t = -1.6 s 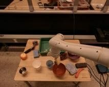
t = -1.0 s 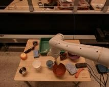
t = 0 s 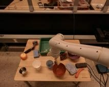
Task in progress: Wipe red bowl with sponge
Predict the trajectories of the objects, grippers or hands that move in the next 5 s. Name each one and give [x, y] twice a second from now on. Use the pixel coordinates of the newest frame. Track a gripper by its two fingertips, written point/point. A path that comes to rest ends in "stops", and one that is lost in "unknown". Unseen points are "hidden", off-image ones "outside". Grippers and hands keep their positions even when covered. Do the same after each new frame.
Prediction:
robot's right gripper: [57, 63]/[48, 56] [57, 63]/[48, 56] [57, 63]/[48, 56] [57, 63]/[48, 55] [54, 55]/[44, 48] [46, 46]/[35, 43] [45, 45]/[33, 43] [45, 45]/[33, 44] [41, 43]/[29, 43] [39, 45]/[28, 46] [38, 46]/[27, 47]

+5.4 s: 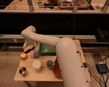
blue sponge: [36, 54] [36, 54] [36, 54] [36, 54] [36, 54] [36, 54] [36, 54] [36, 54] [36, 54] [36, 54] [40, 50]
robot's right gripper: [36, 47]/[24, 49] [34, 49]/[26, 51] [35, 52]/[27, 53] [37, 51]/[29, 53] [38, 51]/[30, 53] [39, 51]/[32, 53] [39, 52]/[32, 53] [39, 52]/[32, 54] [39, 53]/[31, 54] [37, 54]/[33, 54] [37, 49]/[36, 49]

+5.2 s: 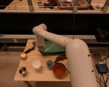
blue sponge: [41, 48] [51, 49] [56, 58] [63, 65] [59, 68] [56, 69] [54, 70] [56, 71] [59, 71] [60, 70] [57, 69]
robot's right gripper: [40, 47]/[39, 47] [50, 49]/[49, 49] [55, 57]/[54, 57] [62, 63]/[61, 62] [58, 65]/[57, 64] [53, 66]/[52, 65] [53, 66]/[52, 66] [55, 68]/[55, 67] [57, 68]/[57, 68] [59, 66]/[59, 66] [56, 66]/[55, 65]

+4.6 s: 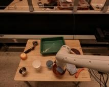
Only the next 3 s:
blue sponge: [60, 70] [56, 69] [56, 70] [56, 71] [59, 71] [60, 70] [58, 69]
robot's right gripper: [59, 66]/[59, 66] [55, 66]/[55, 65] [55, 65]/[54, 65] [55, 68]/[54, 67] [59, 67]/[58, 67] [59, 67]/[59, 67] [56, 66]/[55, 65]

